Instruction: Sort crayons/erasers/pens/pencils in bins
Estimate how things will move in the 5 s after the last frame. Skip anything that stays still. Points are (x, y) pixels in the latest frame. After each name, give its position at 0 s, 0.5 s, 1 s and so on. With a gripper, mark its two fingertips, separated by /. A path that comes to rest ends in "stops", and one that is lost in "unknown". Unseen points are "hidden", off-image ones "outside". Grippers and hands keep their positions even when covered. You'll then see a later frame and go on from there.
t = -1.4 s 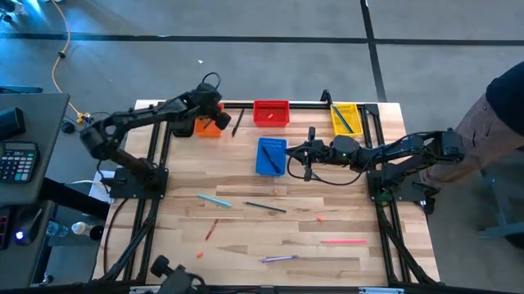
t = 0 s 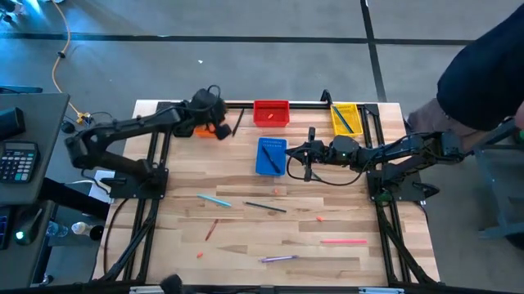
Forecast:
light blue pen: (214, 201) (214, 201) (214, 201) (215, 199) (222, 191) (229, 182) (238, 174) (251, 166) (263, 158) (271, 155) (271, 158)
robot's left gripper: (226, 111)/(227, 112) (227, 166)/(227, 167) (215, 188)/(214, 194) (217, 197)/(215, 204) (215, 200)/(214, 202) (224, 184)/(224, 184) (244, 166)/(244, 167) (265, 152)/(265, 152) (272, 153)/(272, 153) stops

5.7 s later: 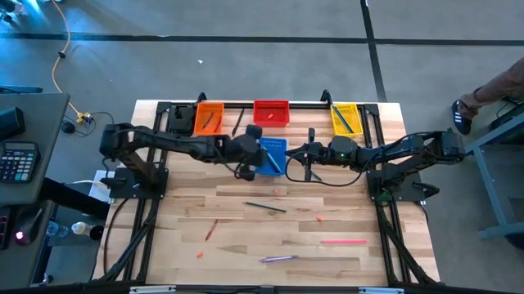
robot's left gripper: (267, 151)/(267, 151) (253, 157)/(253, 157) (240, 156)/(240, 156) (236, 150)/(236, 150) stops
robot's right gripper: (284, 153)/(284, 153) (285, 150)/(285, 150) (283, 152)/(283, 152) (293, 188)/(293, 188) (320, 218)/(323, 212) (321, 226)/(324, 220) (322, 221)/(322, 220) (293, 191)/(293, 191) (278, 129)/(278, 129) (277, 112)/(277, 112) (276, 115)/(277, 113)

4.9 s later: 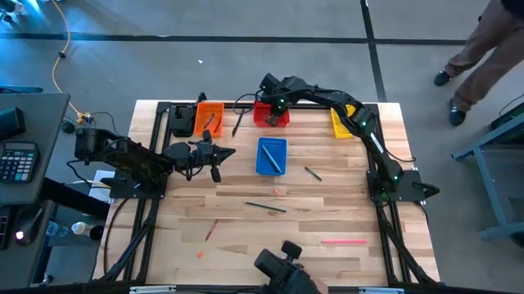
robot's left gripper: (236, 151)/(236, 151) (236, 151)/(236, 151) (236, 151)/(236, 151) (236, 151)/(236, 151) (236, 152)/(236, 152) (241, 162)/(241, 162) (243, 181)/(243, 181) (226, 192)/(226, 192) (208, 223)/(208, 223) (204, 230)/(207, 233) (207, 227)/(212, 232)
robot's right gripper: (276, 114)/(277, 114) (276, 113)/(278, 109) (267, 104)/(267, 104) (265, 117)/(265, 117) (291, 129)/(291, 129) (309, 135)/(309, 135) stops

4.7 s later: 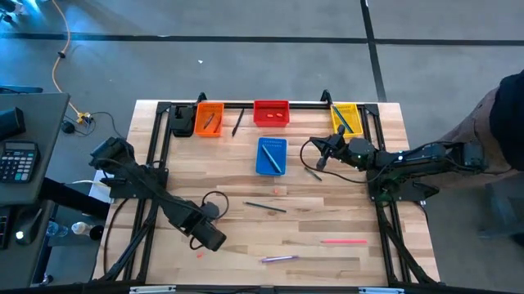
robot's left gripper: (205, 230)/(210, 234) (207, 226)/(212, 230) (210, 226)/(214, 230) (211, 227)/(213, 229) (212, 218)/(212, 218) (221, 181)/(221, 181) (220, 126)/(221, 127) (216, 103)/(216, 103) (220, 107)/(220, 107) (216, 111)/(216, 112) (212, 110)/(215, 111)

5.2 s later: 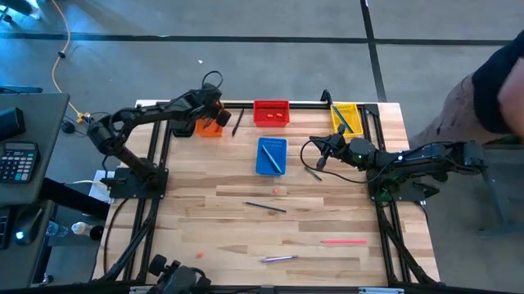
pink pencil: (344, 242) (344, 242) (344, 242) (344, 242) (344, 242) hidden hidden hidden (327, 223) (319, 155) hidden
robot's left gripper: (212, 105)/(216, 108) (232, 118)/(232, 118) (236, 137)/(236, 137) stops
robot's right gripper: (309, 137)/(309, 137) (310, 137)/(310, 137) (304, 150)/(304, 150) (314, 195)/(314, 195) (325, 236)/(327, 230) (335, 250)/(337, 241) (337, 247)/(338, 240) (336, 239)/(336, 238) (322, 224)/(322, 224) (311, 155)/(312, 155) (337, 102)/(337, 102)

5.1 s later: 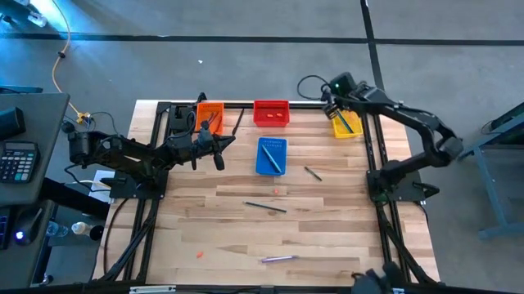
robot's right gripper: (340, 100)/(340, 100) (340, 105)/(340, 104) (340, 107)/(340, 107) (340, 112)/(341, 111) (340, 113)/(343, 110) (344, 143)/(344, 142) (334, 131)/(334, 131) (331, 127)/(331, 127) (335, 124)/(335, 124) (330, 127)/(330, 127) (326, 133)/(326, 133)

